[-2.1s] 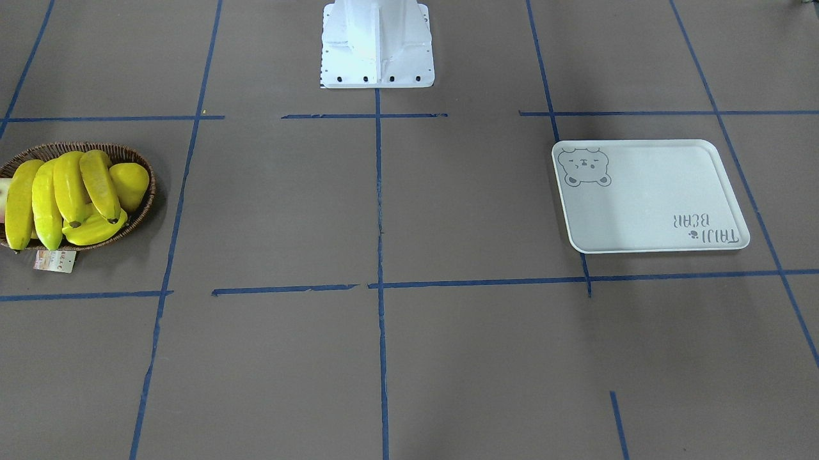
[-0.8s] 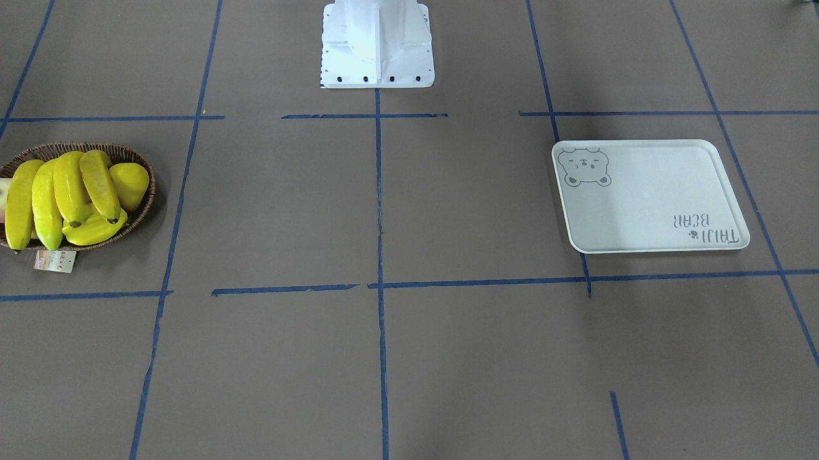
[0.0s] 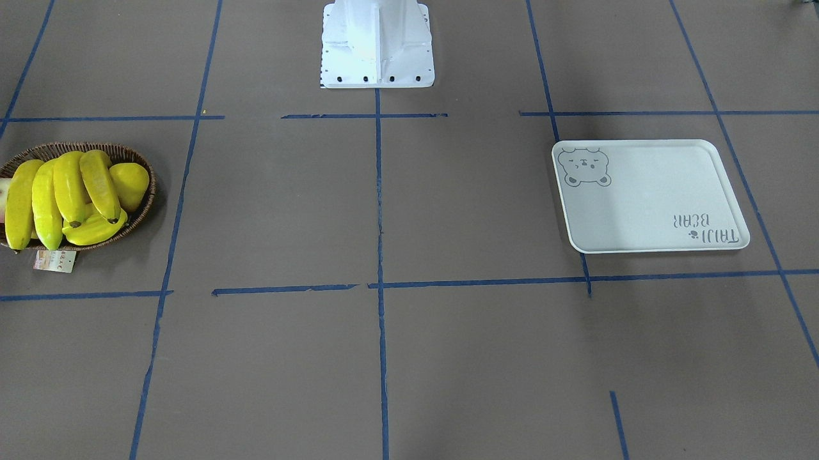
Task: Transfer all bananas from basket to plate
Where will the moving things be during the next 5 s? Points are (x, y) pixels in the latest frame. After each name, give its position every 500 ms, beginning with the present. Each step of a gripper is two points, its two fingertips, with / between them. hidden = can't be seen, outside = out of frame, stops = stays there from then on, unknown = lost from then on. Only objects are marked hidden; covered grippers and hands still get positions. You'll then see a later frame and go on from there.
robot's right gripper: outside outside (28, 138)/outside (98, 125)/(44, 143) (110, 135)/(69, 148) (105, 147)/(77, 156) (104, 151)/(71, 161) (103, 155)/(71, 165) (102, 157)/(75, 165) stops

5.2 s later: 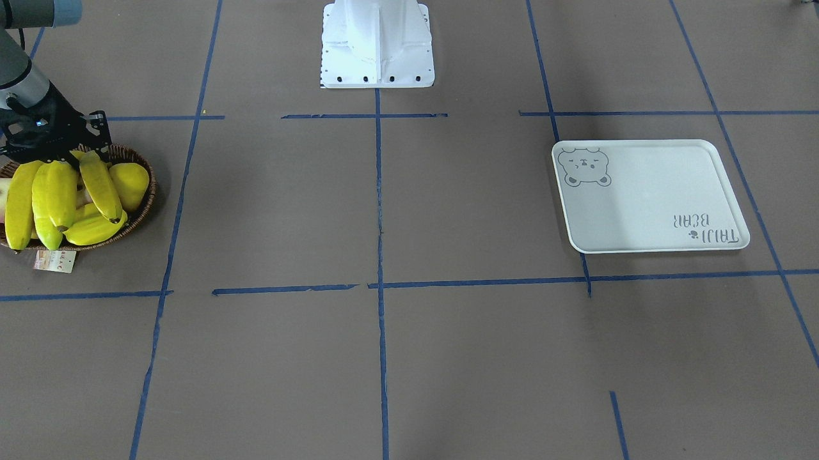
darker yellow banana: (100, 184) (101, 186) (97, 173) (90, 151) (102, 133) (153, 126) (225, 118) (300, 102) (346, 86) (362, 78) (376, 71)
robot's left gripper: outside outside outside outside outside outside (755, 193)/(718, 185) (595, 184)/(561, 169) (502, 135)/(466, 110) (432, 105)/(394, 73) (398, 97)/(359, 64)
robot's right gripper: (107, 160)/(81, 168) (112, 164)/(87, 172) (112, 166)/(91, 173) (110, 151)/(88, 158) (92, 96)/(69, 103) (145, 92)/(122, 100) (252, 95)/(230, 104) (322, 76)/(303, 87) (360, 63)/(342, 76) (377, 52)/(359, 66) (387, 43)/(369, 58)

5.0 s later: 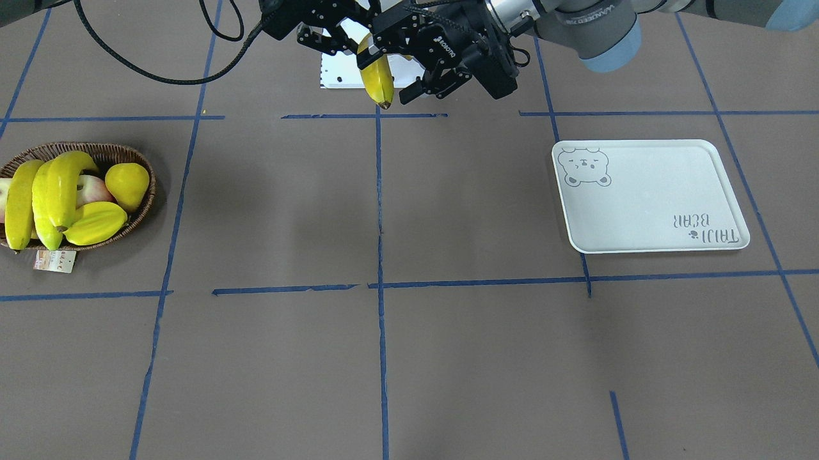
darker yellow banana: (376, 72) (379, 70) (383, 72) (394, 80) (440, 100) (563, 143) (652, 173) (677, 177) (700, 181) (697, 188) (695, 193)
robot's left gripper: (399, 98)/(360, 65) (389, 91)/(352, 61) (375, 87)/(360, 76) (375, 88)/(361, 77) (426, 129)/(413, 123) (564, 189)/(551, 190) (671, 199)/(658, 202) (698, 203)/(685, 208) (711, 204)/(698, 209) (722, 205)/(697, 213) (784, 207)/(741, 215)
robot's right gripper: (386, 44)/(369, 58) (389, 40)/(372, 55) (389, 39)/(371, 55) (395, 23)/(357, 56) (390, 21)/(348, 57) (374, 39)/(331, 72) (371, 43)/(328, 75) (370, 43)/(326, 75) (368, 44)/(324, 77) (367, 44)/(324, 76) (332, 49)/(289, 77)

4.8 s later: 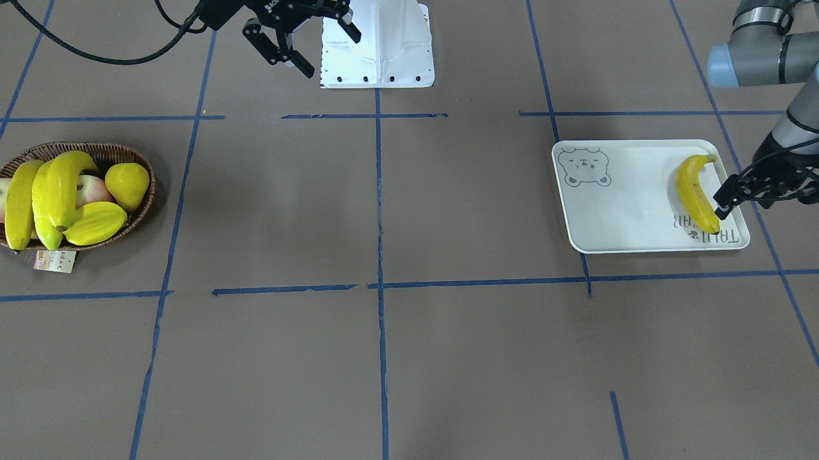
bright yellow banana: (63, 188) (63, 188) (63, 188) (63, 188) (63, 188) (63, 188) (63, 188) (63, 188) (63, 188) (64, 187) (49, 169)
robot's left gripper: (759, 206)/(718, 216) (818, 206)/(770, 211) outside/(797, 203) outside/(795, 195) (784, 188)/(742, 180) (736, 185)/(700, 176) (731, 184)/(696, 175) stops
robot's right gripper: (357, 42)/(314, 74) (267, 78)/(225, 96) (187, 101)/(142, 112) (134, 111)/(84, 122) (88, 133)/(34, 143) (77, 150)/(23, 158) (87, 153)/(37, 161) (90, 158)/(50, 164) (93, 161)/(56, 167) (85, 163)/(63, 167) (73, 149)/(51, 153)

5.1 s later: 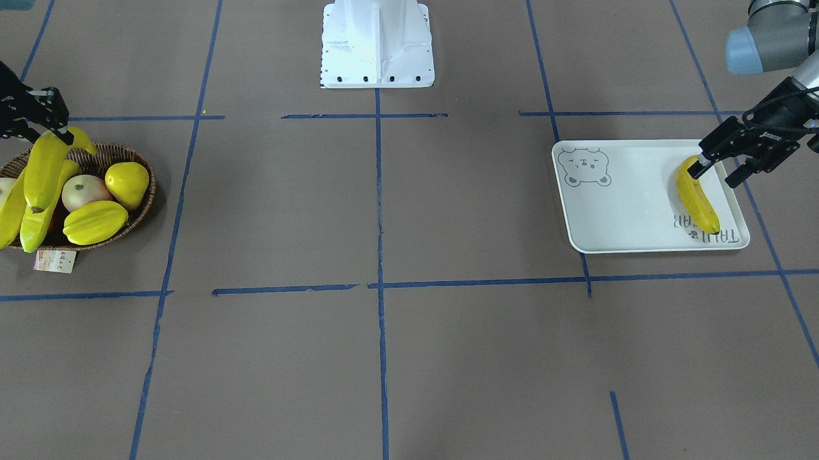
bright yellow banana: (46, 166) (142, 150) (237, 133) (317, 109) (369, 90) (374, 88) (380, 86) (387, 87) (403, 100) (418, 113) (473, 136)
robot's left gripper: (727, 185)/(692, 176) (702, 188)/(668, 178) (598, 178)/(567, 168) (520, 143)/(491, 128) (455, 120)/(423, 101) (418, 103)/(385, 83) (396, 99)/(364, 80) (383, 93)/(367, 83) (386, 92)/(371, 82) (394, 100)/(381, 92) (459, 151)/(445, 149)
robot's right gripper: (71, 142)/(49, 147) (107, 116)/(88, 126) (248, 105)/(229, 116) (353, 77)/(334, 90) (387, 61)/(369, 75) (394, 57)/(375, 71) (395, 55)/(377, 69) (396, 54)/(378, 69) (399, 50)/(375, 69) (405, 35)/(364, 68) (394, 40)/(352, 73)

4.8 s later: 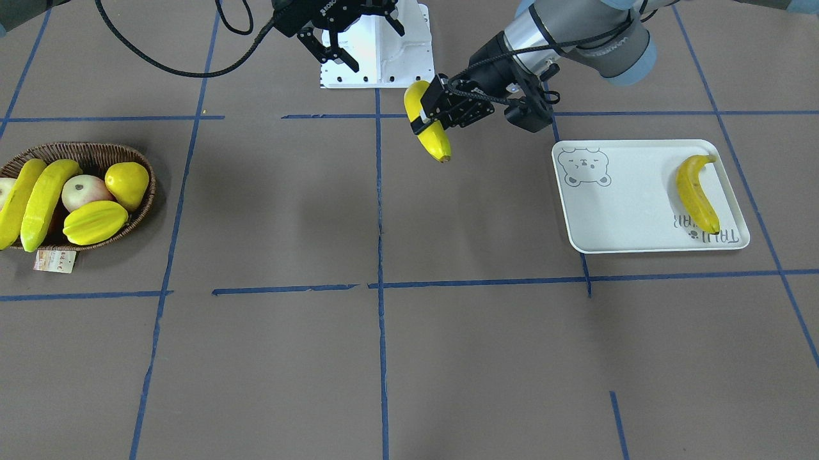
bright yellow banana: (427, 121) (547, 159) (618, 176) (670, 189) (669, 195) (667, 201) stops
robot's left gripper: (426, 131)/(412, 127) (542, 172)/(527, 172) (655, 194)/(639, 197) (678, 201)/(664, 207) (680, 200)/(662, 209) (669, 185)/(634, 197) (621, 175)/(585, 179) (581, 170)/(545, 173) (563, 167)/(527, 170) (549, 164)/(513, 167) (547, 163)/(511, 166)
robot's right gripper: (401, 35)/(360, 68) (381, 54)/(339, 84) (376, 62)/(333, 91) (375, 62)/(333, 91) (373, 64)/(331, 93) (313, 91)/(269, 111) (207, 129)/(158, 136) (128, 154)/(72, 149) (89, 175)/(33, 161) (76, 182)/(18, 169) (71, 190)/(18, 178)

